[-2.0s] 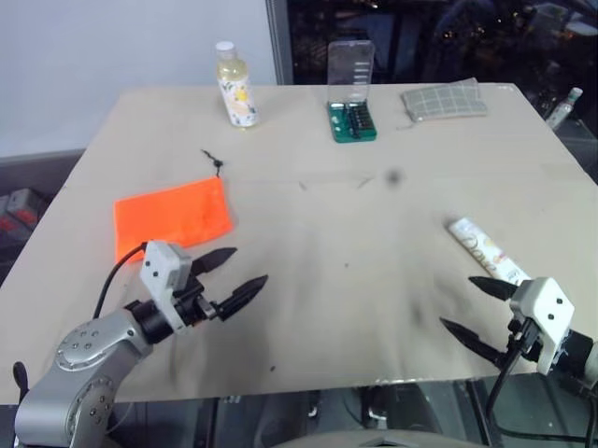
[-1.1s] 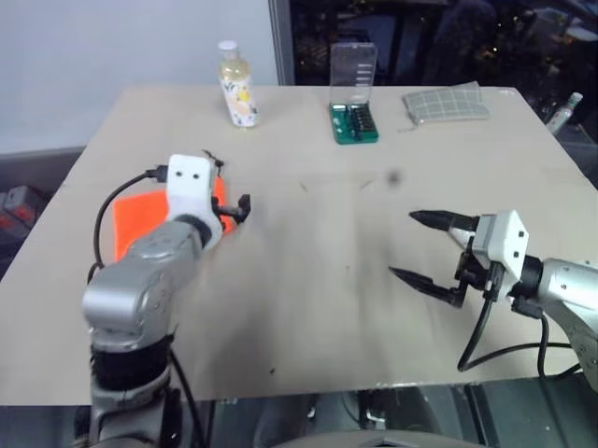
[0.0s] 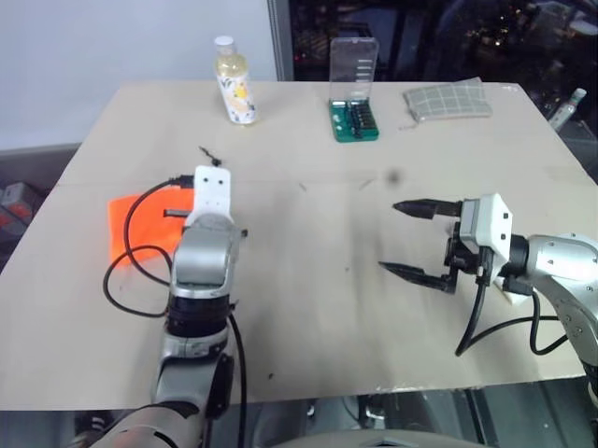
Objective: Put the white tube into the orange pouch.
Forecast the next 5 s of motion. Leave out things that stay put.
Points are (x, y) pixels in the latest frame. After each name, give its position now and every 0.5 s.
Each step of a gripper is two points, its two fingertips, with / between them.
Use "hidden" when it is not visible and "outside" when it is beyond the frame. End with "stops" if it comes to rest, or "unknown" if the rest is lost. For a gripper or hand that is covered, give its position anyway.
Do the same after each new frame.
orange drawstring pouch: (166, 220) (167, 221) (175, 221) (211, 223) (246, 224) (264, 221) (266, 218) (269, 220) (266, 222) (263, 223) (259, 226)
white tube: (490, 263) (490, 263) (490, 263) (489, 263) (489, 263) (489, 262) (489, 260) (468, 259) (367, 261) (323, 248) (286, 241)
left gripper: (181, 218)/(234, 230) (204, 222)/(220, 224) (216, 218)/(222, 219) (246, 225)/(250, 227) (277, 232)/(278, 235) (288, 223)/(289, 226) (290, 211)/(290, 214) (294, 216)/(294, 219) (302, 211)/(302, 214) (305, 224)/(305, 227) (303, 240)/(303, 243)
right gripper: (392, 205)/(378, 262) (393, 203)/(378, 260) (396, 200)/(380, 255) (401, 201)/(382, 255) (406, 202)/(385, 255) (438, 227)/(414, 264) (500, 261)/(472, 272) (477, 262)/(466, 270) (377, 258)/(364, 272) (326, 243)/(317, 255) (283, 233)/(277, 245)

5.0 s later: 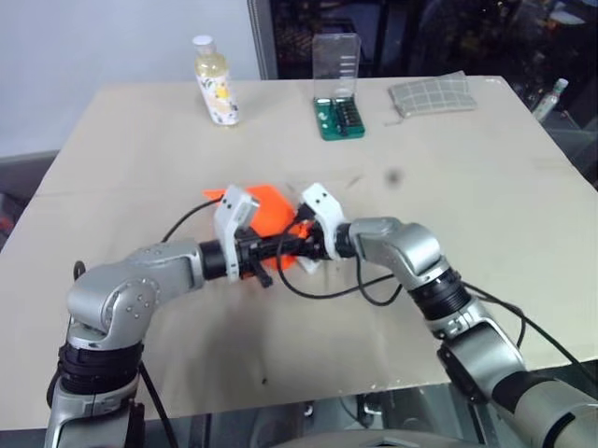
orange drawstring pouch: (259, 226) (260, 227) (261, 229) (263, 228) (259, 227) (261, 228) (256, 234) (250, 242) stops
white tube: (286, 241) (288, 247) (292, 251) (301, 252) (302, 259) (305, 266) (294, 260) (281, 253) stops
left gripper: (303, 240)/(303, 243) (290, 215)/(291, 217) (286, 202)/(288, 204) (292, 209)/(294, 211) (287, 207)/(288, 209) (290, 212)/(291, 215) (293, 235)/(294, 237) (294, 262)/(295, 264) (289, 270)/(289, 273) (288, 279)/(288, 282) (288, 275)/(289, 277)
right gripper: (283, 233)/(277, 245) (333, 220)/(319, 245) (347, 230)/(333, 268) (336, 232)/(328, 273) (339, 243)/(331, 282) (344, 256)/(343, 299) (330, 240)/(328, 283) (319, 219)/(312, 260) (334, 220)/(321, 257) (320, 217)/(309, 241) (312, 216)/(306, 229)

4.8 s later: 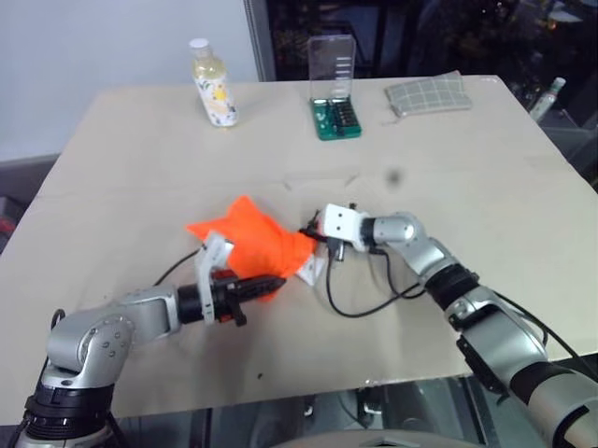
orange drawstring pouch: (252, 247) (252, 244) (252, 243) (255, 245) (255, 244) (255, 243) (258, 241) (259, 242) (262, 241) (279, 233) (283, 236)
white tube: (282, 254) (280, 253) (278, 254) (282, 256) (282, 255) (283, 255) (286, 254) (286, 254) (295, 251) (317, 251) (319, 262)
left gripper: (285, 278)/(286, 281) (292, 270)/(293, 272) (298, 269)/(298, 272) (298, 274)/(298, 277) (297, 274)/(297, 277) (296, 273)/(297, 276) (301, 269)/(302, 271) (300, 268)/(301, 271) (303, 252)/(304, 254) (314, 204)/(316, 207) (311, 217)/(312, 220)
right gripper: (307, 222)/(299, 231) (319, 207)/(317, 228) (300, 198)/(299, 225) (295, 213)/(289, 219) (287, 216)/(284, 222) (296, 218)/(294, 228) (340, 220)/(333, 241) (330, 225)/(324, 242) (331, 200)/(328, 205) (360, 111)/(358, 116) (371, 205)/(362, 225)

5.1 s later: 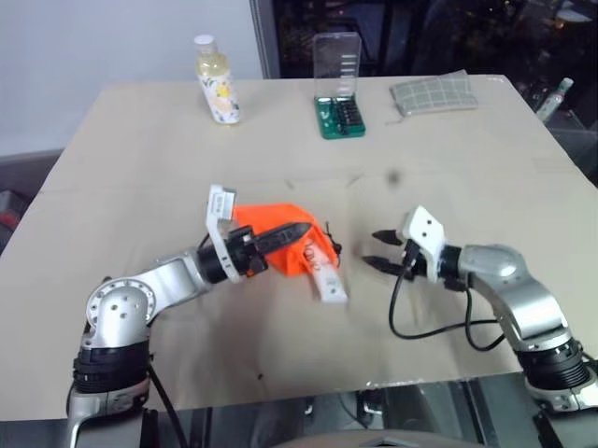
orange drawstring pouch: (282, 238) (275, 229) (275, 227) (282, 222) (308, 227) (318, 229) (374, 175) (380, 156) (365, 156) (379, 138) (368, 194)
white tube: (319, 264) (298, 263) (300, 260) (306, 247) (331, 237) (342, 219) (384, 156) (388, 141) hidden hidden hidden
left gripper: (310, 223)/(311, 226) (297, 204)/(298, 207) (297, 200)/(297, 203) (296, 183)/(298, 186) (330, 204)/(331, 207) (342, 187)/(344, 191) (307, 107)/(311, 111) (347, 133)/(350, 136) (329, 105)/(336, 111) (309, 99)/(318, 103) (340, 110)/(346, 118)
right gripper: (372, 234)/(362, 259) (331, 252)/(321, 276) (319, 251)/(315, 274) (325, 255)/(325, 268) (371, 212)/(370, 224) (389, 108)/(390, 124) outside outside outside outside (378, 21)/(376, 36)

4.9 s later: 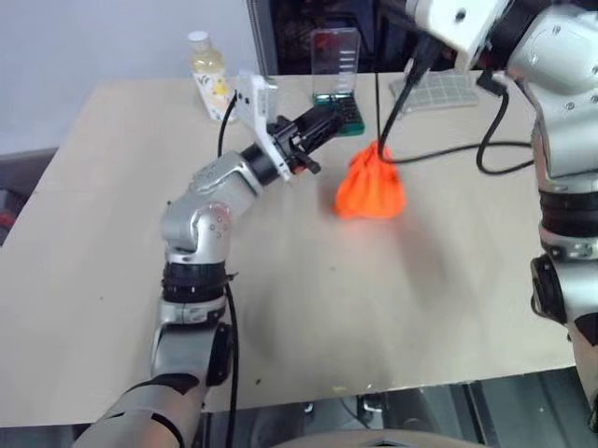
orange drawstring pouch: (370, 186) (362, 225) (361, 226) (359, 225) stops
left gripper: (337, 108)/(344, 117) (350, 116)/(354, 122) (368, 155)/(374, 161) (357, 151)/(361, 155) (346, 145)/(349, 148) (349, 152)/(351, 154) (351, 153)/(353, 156) (350, 151)/(352, 154) (349, 142)/(351, 145) (357, 143)/(359, 146) (364, 159)/(365, 162)
right gripper: (378, 0)/(377, 14) (377, 105)/(372, 123) (374, 106)/(369, 124) (381, 137)/(368, 161) (384, 167)/(366, 193) (372, 171)/(353, 192) (349, 154)/(332, 179) (340, 147)/(329, 168) (354, 151)/(337, 174) (367, 161)/(342, 183) (369, 176)/(343, 196)

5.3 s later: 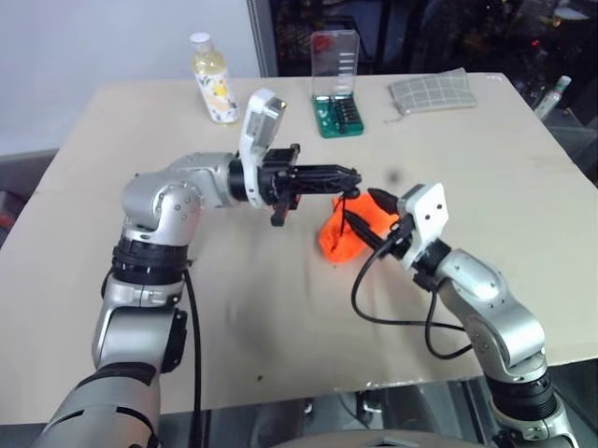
left gripper: (360, 175)/(361, 179) (330, 255)/(330, 259) (336, 190)/(337, 193) (338, 277)/(337, 281) (349, 268)/(348, 271) (365, 249)/(365, 252) (378, 244)/(377, 247) (383, 240)/(382, 243) (390, 240)/(389, 243) (383, 243)/(382, 246) (374, 248)/(373, 251)
right gripper: (367, 189)/(343, 211) (400, 239)/(378, 260) (402, 221)/(380, 244) (441, 259)/(418, 275) (369, 281)/(350, 295) (357, 274)/(338, 286) (361, 269)/(347, 284) (364, 264)/(350, 276) (370, 265)/(356, 274) (372, 264)/(363, 272) (369, 264)/(366, 271)

